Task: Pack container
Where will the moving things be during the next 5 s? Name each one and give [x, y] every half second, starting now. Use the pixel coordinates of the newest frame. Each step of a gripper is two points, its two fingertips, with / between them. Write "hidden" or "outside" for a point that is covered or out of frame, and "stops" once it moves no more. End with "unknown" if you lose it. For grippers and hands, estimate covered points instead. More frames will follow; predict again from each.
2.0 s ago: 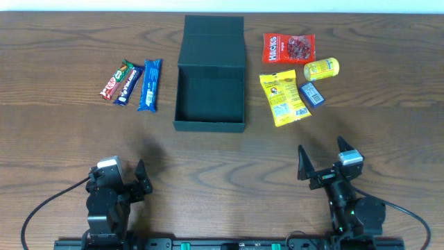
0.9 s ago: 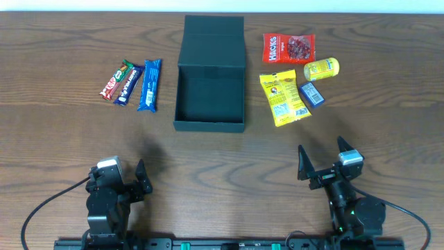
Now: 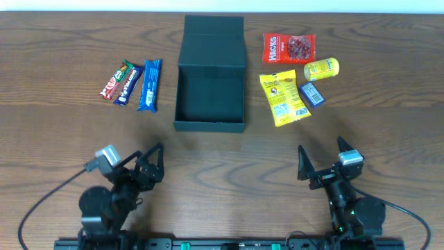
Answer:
dark green box with open lid: [211, 74] [211, 74] [211, 74] [211, 74] [212, 74] [217, 75] [222, 78] stops
robot's left gripper: [138, 149]/[161, 144] [153, 97]/[187, 102] [177, 97]/[191, 100] [171, 97]/[183, 99] [177, 104]/[178, 104] [186, 108]/[187, 108] [182, 111]/[193, 113] [183, 115]/[198, 118] [185, 120]/[197, 122] [186, 123]/[199, 124] [187, 110]/[204, 111]
robot's right gripper: [300, 146]/[336, 137] [300, 146]/[336, 137] [300, 146]/[336, 137] [300, 146]/[336, 137] [300, 146]/[336, 137] [300, 146]/[336, 137] [300, 146]/[336, 137] [300, 146]/[336, 137] [288, 154]/[321, 137] [284, 158]/[311, 141] [291, 156]/[312, 139]

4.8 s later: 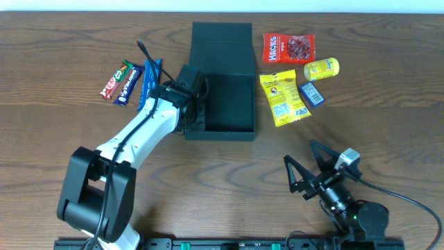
robot's left gripper: [186, 120]/[201, 121] [185, 110]/[202, 112] [180, 104]/[203, 106] [181, 109]/[204, 111] [186, 114]/[209, 114] [189, 116]/[211, 114] [169, 71]/[206, 71] [62, 101]/[115, 92] [99, 80]/[138, 80] [129, 81]/[160, 86] [140, 85]/[164, 88]
robot's right gripper: [287, 157]/[310, 142] [291, 158]/[311, 139] [291, 158]/[310, 139] [291, 159]/[310, 139] [291, 159]/[310, 139] [291, 159]/[311, 139] [290, 143]/[318, 124] [234, 108]/[253, 84] [224, 105]/[242, 81] [244, 97]/[266, 81] [252, 92]/[276, 78]

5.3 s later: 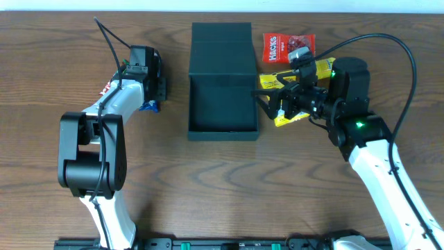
bright blue snack bar: [152, 85] [153, 85] [196, 81] [232, 79] [227, 89] [223, 94] stops
robot's left gripper: [144, 86]/[161, 89] [146, 87]/[159, 89] [147, 56]/[161, 61] [217, 79]/[221, 94] [217, 77]/[217, 90] [218, 81]/[218, 95] [220, 63]/[225, 94] [183, 20]/[215, 40] [159, 53]/[195, 60] [146, 66]/[185, 71] [145, 70]/[184, 76]
robot's right gripper: [252, 92]/[276, 78] [260, 88]/[285, 74] [313, 74]/[345, 64] [326, 89]/[359, 82] [326, 89]/[359, 82] [326, 90]/[360, 82] [326, 90]/[359, 82] [324, 90]/[356, 85] [315, 98]/[345, 98] [293, 95]/[321, 92] [277, 91]/[301, 87]

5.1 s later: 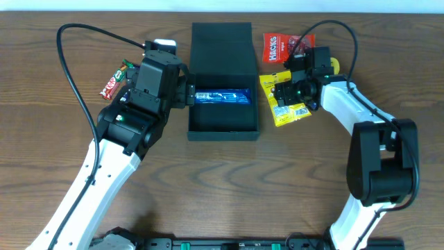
yellow snack bag: [284, 97] [286, 90] [277, 79] [248, 84] [229, 97] [211, 110] [209, 112] [208, 112] [208, 112] [207, 110] [207, 109]
robot's left gripper: [145, 70]/[184, 76] [145, 69]/[184, 78] [123, 79]/[162, 87] [114, 82]/[154, 84] stops
robot's right gripper: [275, 95]/[297, 90] [280, 90]/[282, 90] [286, 54]/[286, 54] [221, 85]/[221, 85] [210, 104]/[210, 104] [210, 104]/[210, 104] [192, 101]/[219, 111] [206, 102]/[214, 101] [211, 122]/[211, 122] [208, 127]/[208, 127] [212, 90]/[212, 90]

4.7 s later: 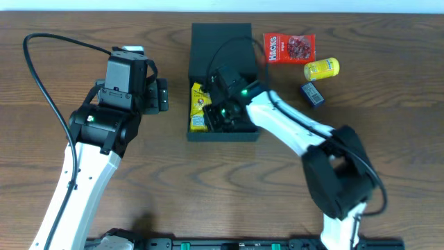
robot's left gripper: [116, 83]/[156, 86] [116, 83]/[156, 86] [116, 83]/[156, 86] [116, 83]/[156, 86] [116, 83]/[156, 85] [117, 80]/[157, 80] [117, 77]/[157, 78] stops
robot's right gripper: [206, 121]/[206, 121] [210, 96]/[210, 96] [202, 109]/[202, 109] [198, 87]/[221, 79] [273, 28]/[300, 28] [284, 9]/[315, 8] [284, 38]/[312, 38] [287, 41]/[307, 41] [287, 41]/[305, 42] [295, 42]/[296, 42] [294, 38]/[294, 38]

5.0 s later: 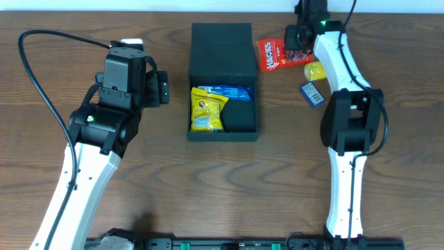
red Hacks candy bag: [285, 53] [285, 49] [285, 49] [285, 49] [284, 50] [281, 48] [279, 48] [260, 62] [235, 79] [213, 98] [210, 104]
robot's left gripper: [117, 74]/[157, 76] [117, 74]/[157, 76] [117, 74]/[157, 76] [117, 72]/[157, 74] [117, 72]/[157, 74] [117, 71]/[157, 74] [117, 71]/[157, 74] [95, 66]/[137, 67] [70, 65]/[113, 67] [66, 63]/[109, 67] [66, 63]/[109, 67]
robot's right gripper: [294, 38]/[294, 38] [293, 14]/[312, 16] [307, 31]/[328, 40] [298, 32]/[317, 41] [290, 36]/[308, 44] [294, 45]/[296, 46] [294, 42]/[294, 42] [302, 17]/[302, 17] [230, 72]/[230, 72] [218, 85]/[218, 85] [214, 92]/[214, 92]

